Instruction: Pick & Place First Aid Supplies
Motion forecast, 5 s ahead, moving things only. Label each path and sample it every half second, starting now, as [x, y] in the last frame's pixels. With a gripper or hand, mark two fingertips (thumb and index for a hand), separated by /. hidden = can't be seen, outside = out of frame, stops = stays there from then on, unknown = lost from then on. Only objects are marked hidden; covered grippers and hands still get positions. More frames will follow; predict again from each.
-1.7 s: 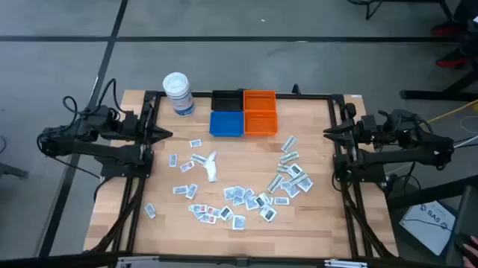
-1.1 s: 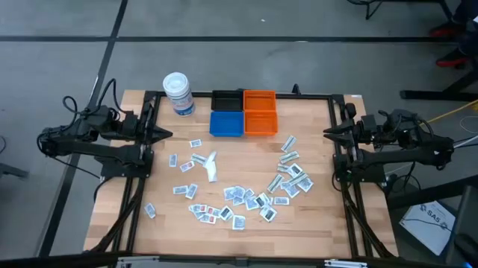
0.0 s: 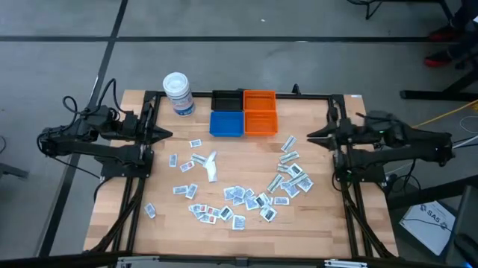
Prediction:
robot's right gripper: [306, 139]/[305, 136] [283, 133]/[283, 130] [278, 135]/[279, 132] [275, 150]/[277, 146] [278, 155]/[282, 148] [280, 152]/[284, 146] [281, 155]/[285, 150] [280, 153]/[284, 148] [280, 153]/[284, 147] [281, 154]/[285, 149] [282, 152]/[282, 151]

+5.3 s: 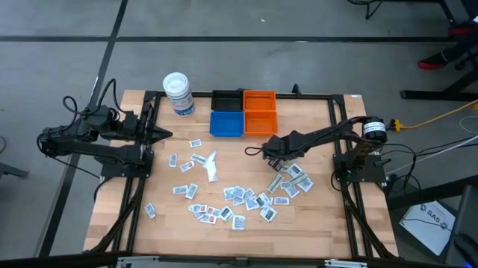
wrapped adhesive bandage: hidden hidden hidden hidden hidden [268, 158] [268, 156] [269, 156] [266, 155] [255, 148] [248, 131]
robot's right gripper: [280, 152]/[280, 152] [269, 156]/[269, 156] [262, 163]/[262, 163] [260, 166]/[263, 161] [270, 153]/[276, 146] [268, 155]/[274, 148] [267, 154]/[271, 149] [269, 154]/[271, 151] [266, 151]/[267, 150] [257, 145]/[257, 145] [248, 126]/[248, 126]

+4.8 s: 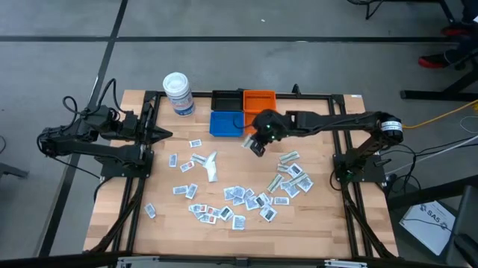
wrapped adhesive bandage: [248, 141] [247, 114] [252, 96] [262, 95] [267, 99] [264, 102] [261, 103] stops
human hand: outside outside [294, 267]/[305, 264] [292, 267]/[308, 256] [288, 267]/[306, 249] [288, 266]/[304, 247] [291, 267]/[306, 252] [294, 267]/[307, 258] outside outside outside
robot's right gripper: [250, 136]/[251, 136] [248, 109]/[249, 108] [258, 90]/[258, 89] [266, 92]/[266, 91] [268, 96]/[269, 95] [268, 100]/[269, 96] [271, 98]/[273, 91] [267, 101]/[271, 95] [273, 128]/[279, 123] [283, 153]/[288, 147] [288, 163]/[294, 157]

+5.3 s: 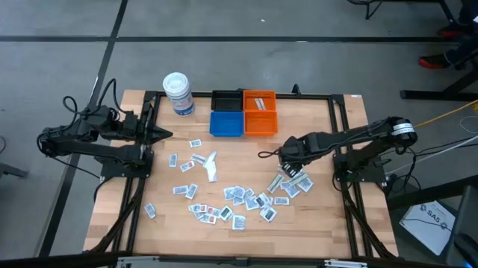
wrapped adhesive bandage: hidden [289, 157] [289, 157] [288, 157] [285, 157] [281, 158] [277, 156] [271, 148] [266, 139] [260, 120] [259, 103]
robot's right gripper: [292, 163]/[298, 158] [294, 158]/[300, 155] [292, 157]/[298, 155] [291, 156]/[296, 155] [293, 154]/[294, 154] [291, 153]/[292, 153] [283, 149]/[283, 149] [276, 146]/[277, 146] [272, 135]/[272, 135] [267, 109]/[267, 109] [264, 93]/[264, 93]

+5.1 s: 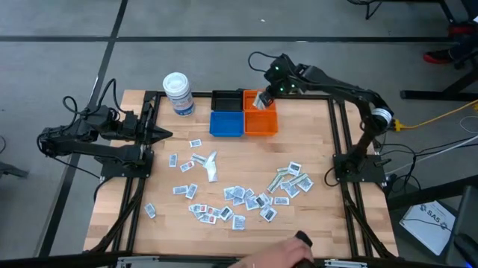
human hand: [296, 267]/[312, 257] [297, 264]/[309, 239] [293, 258]/[303, 233] [293, 260]/[304, 235] [293, 266]/[304, 248] [290, 267]/[300, 265] outside outside outside outside outside
robot's right gripper: [265, 92]/[265, 92] [269, 92]/[269, 92] [267, 96]/[268, 96] [266, 98]/[269, 95] [264, 98]/[268, 95] [266, 117]/[269, 113] [280, 148]/[283, 144] [302, 170]/[307, 167] [305, 175]/[310, 173] [302, 178]/[307, 176] [299, 176]/[304, 175]

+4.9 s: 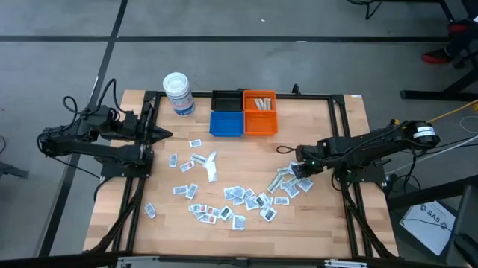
wrapped adhesive bandage: [298, 179] [298, 180] [297, 181] [286, 179] [274, 163] [267, 144] [265, 122] [264, 100] [266, 101] stops
human hand: outside outside outside outside outside outside outside [297, 266]/[307, 249] [292, 256]/[300, 236] stops
robot's right gripper: [299, 177]/[304, 175] [301, 176]/[302, 176] [299, 175]/[299, 175] [289, 171]/[289, 171] [278, 157]/[278, 157] [269, 135]/[269, 135] [262, 104]/[262, 104] [267, 91]/[267, 91] [268, 95]/[268, 94] stops

